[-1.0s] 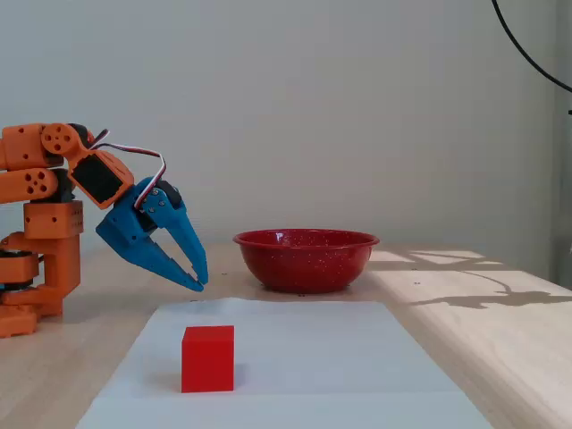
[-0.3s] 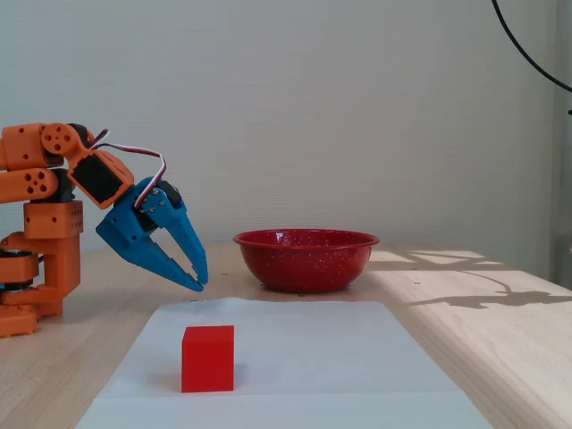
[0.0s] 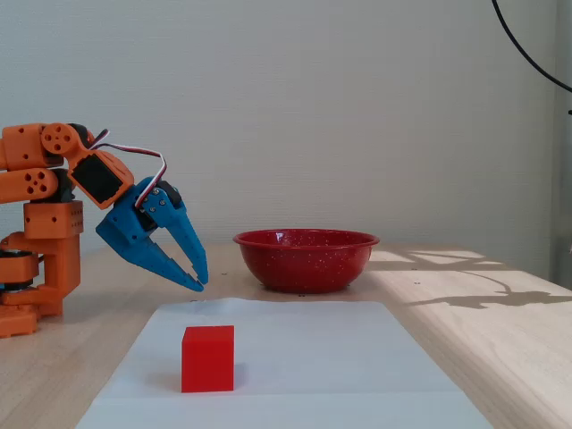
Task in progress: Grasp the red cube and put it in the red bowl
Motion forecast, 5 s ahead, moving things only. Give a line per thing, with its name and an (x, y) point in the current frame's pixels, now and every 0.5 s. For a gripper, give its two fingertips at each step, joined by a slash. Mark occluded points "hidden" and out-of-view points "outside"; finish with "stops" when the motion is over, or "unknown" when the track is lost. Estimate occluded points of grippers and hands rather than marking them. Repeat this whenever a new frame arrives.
red cube: (208, 358) (208, 358) (208, 358) (208, 358) (208, 358) (208, 358) (208, 358) (208, 358) (208, 358) (208, 358) (188, 349)
blue gripper: (201, 290)/(206, 282) (179, 282)/(185, 276) (178, 212)/(184, 206) (158, 191)/(168, 187) (145, 222)/(178, 222) (155, 265)/(240, 263) (149, 308)/(270, 291) (147, 345)/(297, 316) (160, 363)/(310, 330) (163, 379)/(290, 363) (163, 366)/(218, 369)

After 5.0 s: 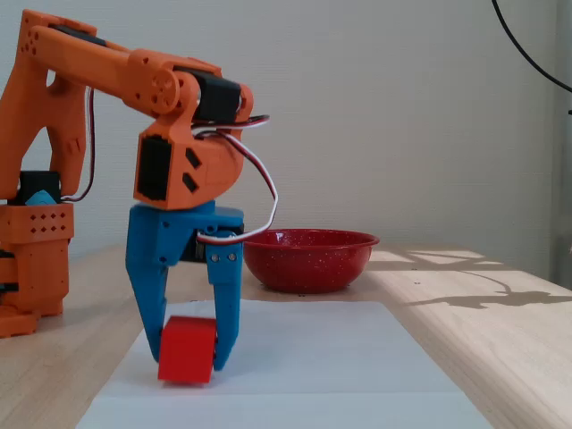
red cube: (188, 349) (198, 249) (266, 174) (272, 140) (280, 174) (282, 220) hidden hidden hidden hidden hidden
blue gripper: (163, 366)/(218, 369) (172, 267)/(228, 271) (244, 194)/(292, 189) (256, 160)/(290, 144) (266, 191)/(296, 175) (258, 216)/(291, 204) (247, 208)/(272, 201) (236, 198)/(249, 190) (229, 195)/(233, 187) (242, 224)/(243, 216) (233, 253)/(235, 244)

